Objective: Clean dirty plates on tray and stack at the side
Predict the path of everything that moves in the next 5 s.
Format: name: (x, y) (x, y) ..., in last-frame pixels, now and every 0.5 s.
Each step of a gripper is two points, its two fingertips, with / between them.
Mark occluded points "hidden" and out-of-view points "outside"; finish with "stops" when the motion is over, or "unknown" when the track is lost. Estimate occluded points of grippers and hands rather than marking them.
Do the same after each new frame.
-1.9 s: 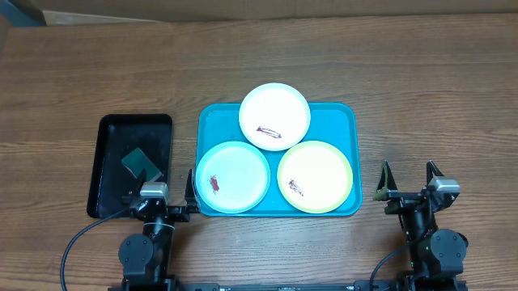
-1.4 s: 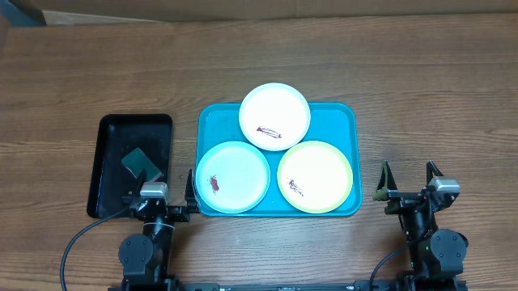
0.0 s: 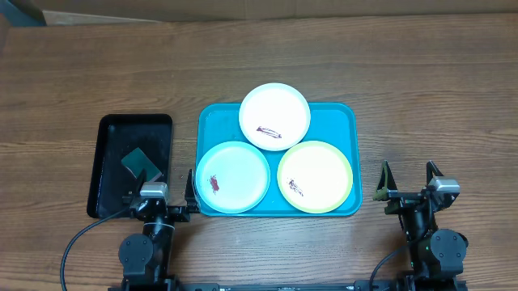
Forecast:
robot's left gripper: (146, 171)/(189, 171) (146, 171)/(189, 171) (146, 171)/(189, 171) (146, 171)/(189, 171) (153, 169)/(195, 172) (168, 166)/(201, 202) (114, 165)/(165, 160) (83, 162)/(128, 138) (112, 173)/(147, 149) (124, 183)/(155, 161) (137, 179)/(150, 170)

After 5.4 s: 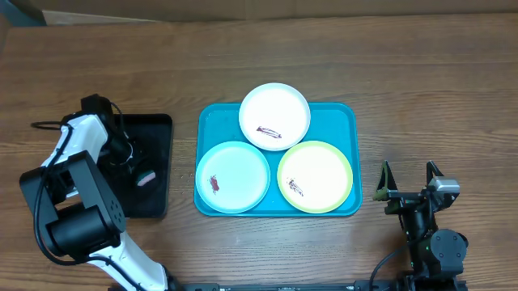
green sponge: (140, 168) (139, 168) (139, 168) (121, 143) (118, 137) (116, 137) (113, 133) (108, 121) (194, 118) (246, 162) (237, 179)
robot's left gripper: (137, 176)/(150, 167) (128, 178)/(149, 163) (138, 170)/(139, 170) (120, 142)/(120, 142) (112, 126)/(113, 126) (115, 145)/(115, 144) (129, 156)/(130, 155) (116, 118)/(117, 117) (209, 122)/(211, 122) (245, 159)/(246, 158) (234, 178)/(238, 176)

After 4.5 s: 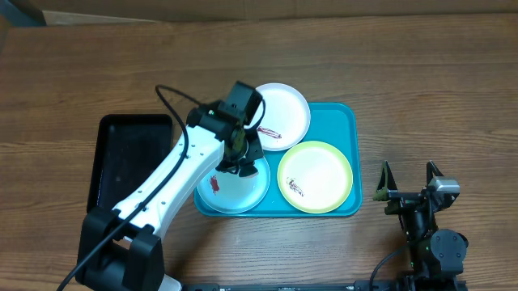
green sponge: (246, 162) (237, 179) stops
robot's left gripper: (245, 159)/(246, 158) (234, 178)/(238, 176) (227, 175)/(250, 169) (207, 140)/(232, 134) (143, 167)/(191, 149) (151, 182)/(195, 165) (156, 177)/(200, 159) (158, 177)/(202, 159) stops
robot's right gripper: (385, 162)/(428, 163) (385, 162)/(428, 163) (385, 162)/(428, 163) (385, 162)/(428, 163) (372, 166)/(406, 156) (360, 189)/(378, 165) (343, 139)/(361, 133) (277, 155)/(291, 152) (262, 158)/(273, 156) (261, 161)/(271, 159) (261, 163)/(273, 160)

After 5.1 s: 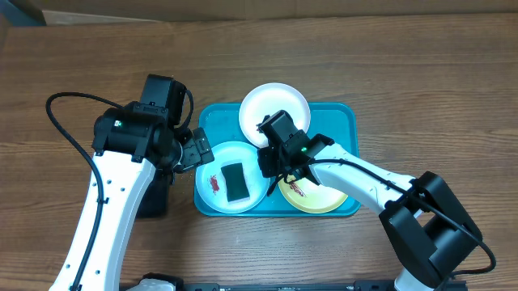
robot's left gripper: (159, 173)/(203, 155) (162, 174)/(205, 156) (167, 176)/(207, 159) (189, 168)/(209, 159) (223, 171)/(245, 162) (226, 179)/(249, 169) (224, 182)/(249, 172) (224, 182)/(245, 175) (225, 184)/(245, 178) (232, 184)/(238, 182) (225, 182)/(227, 181)

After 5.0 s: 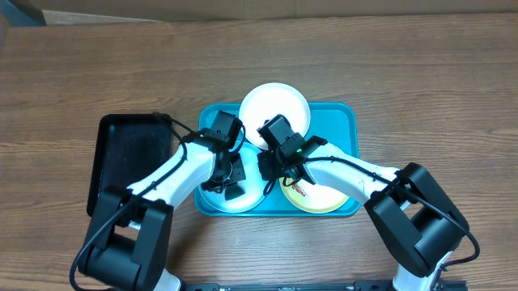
green sponge: (232, 183) (200, 179) (228, 150) (234, 167) (209, 174) hidden hidden (136, 178) stops
light blue plate: (233, 177) (226, 178) (231, 178) (231, 178) (230, 178) (228, 173) (241, 155) (243, 134) (228, 131) (230, 124) (299, 100)
robot's left gripper: (225, 182)/(227, 181) (186, 178)/(188, 178) (229, 147)/(230, 147) (244, 165)/(245, 165) (191, 182)/(192, 182) (153, 151)/(154, 151) (132, 172)/(132, 171) stops
robot's right gripper: (268, 166)/(269, 165) (261, 169)/(263, 168) (265, 167)/(267, 167) (266, 167)/(267, 167) (264, 167)/(265, 167) (265, 168)/(265, 168) (289, 125)/(289, 125) (266, 121)/(266, 121) (242, 122)/(243, 122) (256, 117)/(256, 117) (332, 92)/(332, 92)

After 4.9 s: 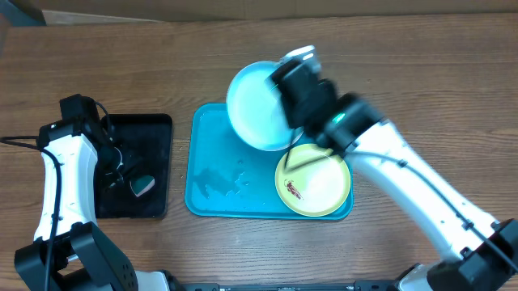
light blue plate: (270, 106) (415, 77) (411, 98) (406, 120) stops
white plate: (271, 117) (271, 117) (271, 117) (271, 117) (271, 117) (271, 117) (260, 122) (230, 146) (228, 147) (227, 152) (227, 157)
robot's right gripper: (310, 95)/(310, 95) (458, 99)/(458, 99) (450, 128)/(450, 128) (431, 122)/(441, 130) (305, 106)/(337, 104) (295, 115)/(310, 114) (287, 139)/(293, 138) (254, 154)/(266, 150) (239, 124)/(258, 106) (242, 132)/(254, 119) (255, 137)/(255, 136)

